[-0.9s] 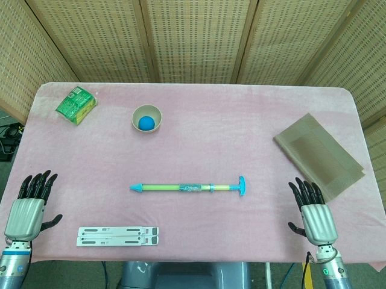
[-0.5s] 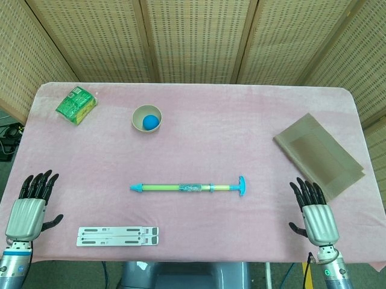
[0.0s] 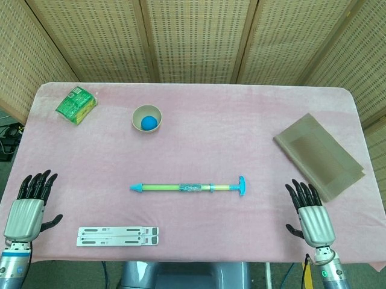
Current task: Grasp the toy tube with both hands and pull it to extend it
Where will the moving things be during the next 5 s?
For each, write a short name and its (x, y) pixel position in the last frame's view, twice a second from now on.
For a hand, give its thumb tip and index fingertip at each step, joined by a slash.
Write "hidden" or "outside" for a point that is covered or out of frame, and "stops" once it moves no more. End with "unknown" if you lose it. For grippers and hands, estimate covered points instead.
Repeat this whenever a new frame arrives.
green and blue toy tube: (189, 188) (189, 188) (189, 188) (189, 188) (189, 188) (188, 187) (180, 186) (175, 183) (173, 182) (170, 182) (169, 183)
left robot hand: (62, 216)/(57, 174) (60, 214)/(55, 173) (58, 212)/(51, 171) (58, 212)/(50, 171) (58, 212)/(51, 171) (59, 212)/(52, 171) (61, 209)/(54, 168) (68, 193)/(63, 157) (89, 185)/(90, 171) (105, 189)/(106, 172) (112, 191)/(114, 174)
right robot hand: (286, 225)/(286, 185) (262, 209)/(258, 182) (236, 196)/(235, 183) (231, 194)/(229, 182) (229, 193)/(228, 183) (232, 192)/(231, 184) (227, 189)/(226, 182) (225, 186)/(223, 178) (222, 185)/(221, 177) (219, 184)/(218, 177) (218, 186)/(217, 178)

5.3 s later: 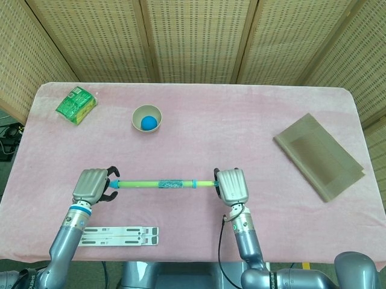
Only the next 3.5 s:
left robot hand: (117, 193)/(119, 176) (118, 191)/(120, 179) (111, 192)/(113, 182) (93, 193)/(94, 183) (79, 192)/(81, 182) (78, 193)/(79, 174) (80, 197)/(79, 161) (81, 201)/(79, 161)
right robot hand: (217, 187)/(216, 179) (217, 188)/(216, 181) (220, 188)/(219, 181) (230, 184)/(229, 176) (242, 180)/(242, 172) (248, 182)/(248, 168) (253, 190)/(252, 162) (259, 196)/(258, 158)

